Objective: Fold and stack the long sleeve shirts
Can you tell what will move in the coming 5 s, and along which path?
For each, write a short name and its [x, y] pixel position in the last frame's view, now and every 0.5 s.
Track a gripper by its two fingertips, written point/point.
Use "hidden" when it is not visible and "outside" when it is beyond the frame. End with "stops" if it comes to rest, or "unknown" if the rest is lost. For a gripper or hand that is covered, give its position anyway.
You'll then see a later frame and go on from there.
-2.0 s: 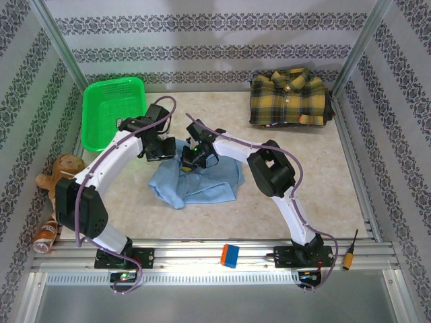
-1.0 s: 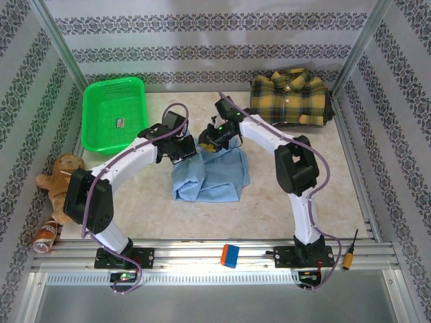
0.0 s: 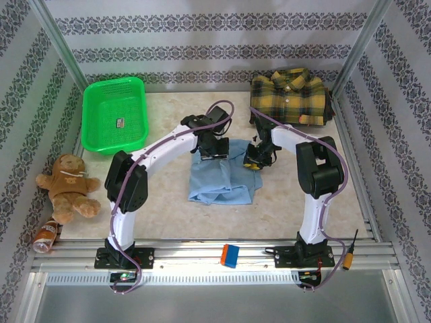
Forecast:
light blue long sleeve shirt: [224, 172] [228, 173] [231, 171] [234, 168] [234, 168] [234, 168] [237, 169] [241, 170] [246, 175] [249, 180] [249, 180]
robot's left gripper: [221, 157]/[222, 157] [237, 163]/[237, 163] [240, 166]/[249, 165] [250, 148]/[266, 142] [204, 151]/[220, 144] [205, 157]/[221, 151] [206, 157]/[223, 151] [215, 150]/[230, 144] [217, 170]/[229, 166] [215, 179]/[228, 176] [227, 160]/[241, 157]
robot's right gripper: [247, 166]/[252, 168] [247, 166]/[251, 168] [249, 163]/[256, 167] [274, 143]/[282, 150] [246, 145]/[256, 148] [245, 144]/[254, 145] [254, 144]/[254, 144] [264, 157]/[265, 157] [274, 169]/[275, 169] [280, 171]/[285, 173] [258, 144]/[259, 145]

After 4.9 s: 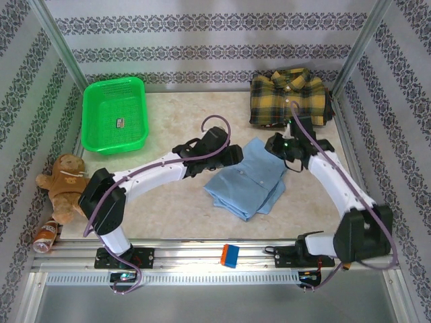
light blue long sleeve shirt: [249, 180] [251, 180] [251, 179] [251, 178] [251, 178] [252, 178] [256, 176] [301, 166] [259, 171] [234, 171] [230, 171]
robot's left gripper: [223, 159]/[238, 155] [233, 193]/[244, 192] [238, 196]/[252, 196] [217, 145]/[237, 143] [193, 133]/[213, 131] [184, 140]/[204, 138] [177, 137]/[197, 134] [169, 135]/[190, 130] [170, 147]/[189, 141] [161, 156]/[180, 150] [161, 172]/[180, 162]
robot's right gripper: [267, 146]/[270, 148] [247, 147]/[247, 147] [246, 137]/[255, 142] [274, 182]/[290, 193] [270, 184]/[284, 197] [270, 187]/[281, 197] [281, 184]/[281, 184] [311, 144]/[312, 145] [242, 169]/[242, 168] [201, 173]/[210, 170] [223, 143]/[239, 149]

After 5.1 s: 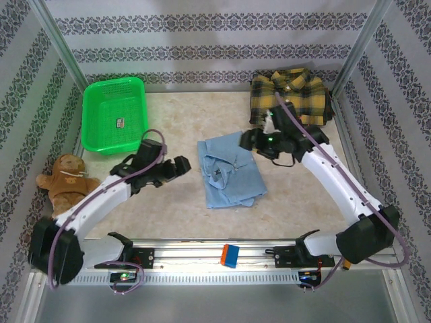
light blue long sleeve shirt: [230, 171] [230, 171] [232, 172] [235, 177] [236, 177] [236, 179] [230, 182] [233, 178] [253, 133] [256, 107] [262, 99]
robot's left gripper: [170, 176]/[188, 167] [200, 187]/[205, 184] [210, 169]/[215, 167] [200, 138]/[213, 130] [196, 132]/[212, 124] [196, 171]/[214, 162] [185, 154]/[203, 145] [156, 127]/[177, 121] [157, 127]/[179, 123] [162, 125]/[183, 121] [163, 128]/[184, 124]
robot's right gripper: [239, 145]/[252, 151] [251, 184]/[252, 184] [215, 195]/[217, 196] [199, 155]/[210, 165] [260, 145]/[278, 148] [254, 158]/[269, 161] [246, 162]/[257, 162] [254, 157]/[255, 157] [264, 106]/[265, 106] [259, 83]/[259, 83] [268, 74]/[268, 74]

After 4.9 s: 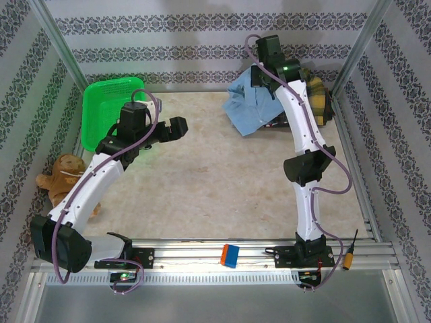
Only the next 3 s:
light blue long sleeve shirt: [259, 100] [278, 90] [285, 87] [290, 94] stops
robot's left gripper: [163, 127]/[184, 124] [164, 128]/[185, 124] [165, 130]/[186, 125] [152, 125]/[175, 119] [120, 131]/[146, 123] [113, 159]/[137, 152] [127, 159]/[150, 158]
robot's right gripper: [265, 77]/[265, 77] [291, 66]/[291, 66] [308, 67]/[309, 67] [318, 77]/[336, 84] [320, 80]/[342, 90] [282, 154]/[306, 155] [283, 152]/[307, 154]

